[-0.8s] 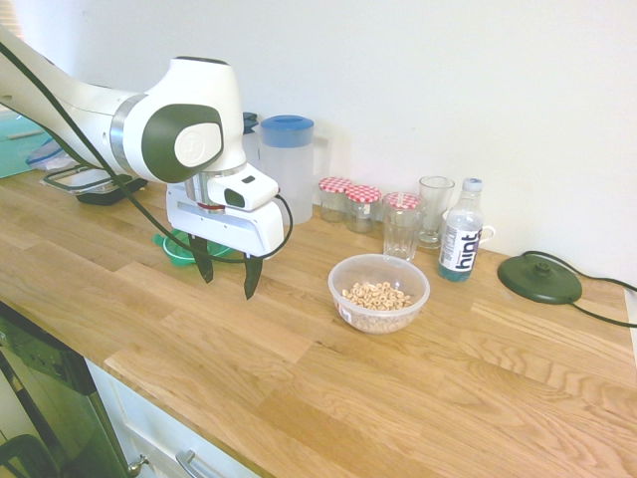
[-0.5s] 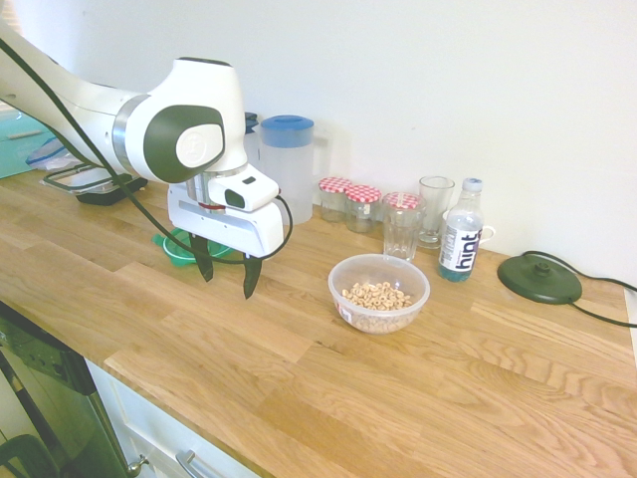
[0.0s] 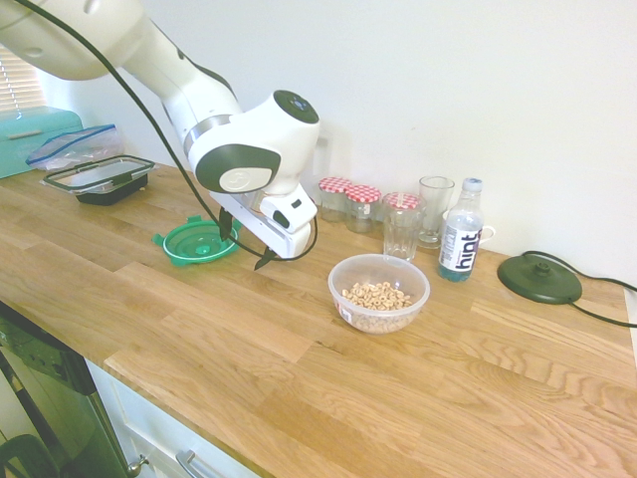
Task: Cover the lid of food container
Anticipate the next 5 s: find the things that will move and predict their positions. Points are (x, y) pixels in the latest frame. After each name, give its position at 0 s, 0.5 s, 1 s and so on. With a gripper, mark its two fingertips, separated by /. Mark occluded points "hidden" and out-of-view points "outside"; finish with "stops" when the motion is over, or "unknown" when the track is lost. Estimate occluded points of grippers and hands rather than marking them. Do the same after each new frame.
green lid with white handle: (200, 242) (200, 242) (200, 242) (200, 242) (200, 242) (198, 242) (193, 239) (187, 237) (184, 239) (190, 236) (207, 226)
gripper: (257, 267)/(229, 240) (253, 259)/(227, 232) (246, 253)/(222, 225) (236, 253)/(213, 224) (229, 254)/(208, 224) (224, 256)/(204, 227) (218, 253)/(207, 238) (214, 248)/(211, 244) (211, 252)/(210, 251) (219, 239)/(217, 238) (235, 206)/(233, 207)

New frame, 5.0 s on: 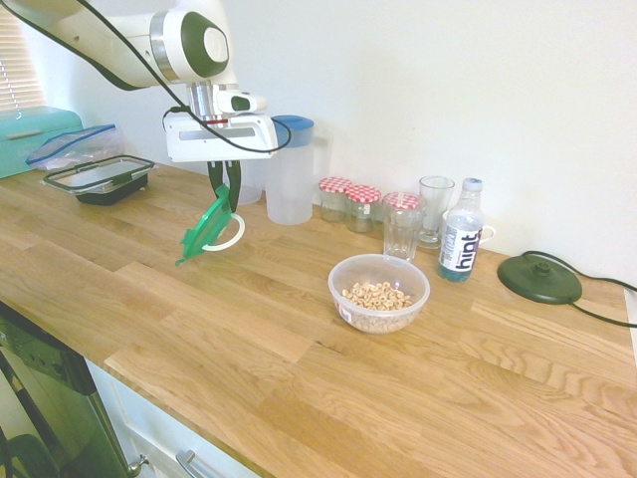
green lid with white handle: (207, 226) (263, 200) (316, 189) (368, 210) (396, 239) (400, 254) (400, 256) (396, 256) (391, 255) (381, 258) (376, 268)
gripper: (235, 206)/(233, 207) (282, 167)/(280, 169) (313, 135)/(312, 138) (382, 156)/(381, 159) (395, 194)/(394, 197) (394, 208)/(393, 211) (392, 210)/(391, 213) (387, 211)/(386, 213) (383, 207)/(380, 215) (367, 208)/(357, 230) (362, 202)/(343, 236)

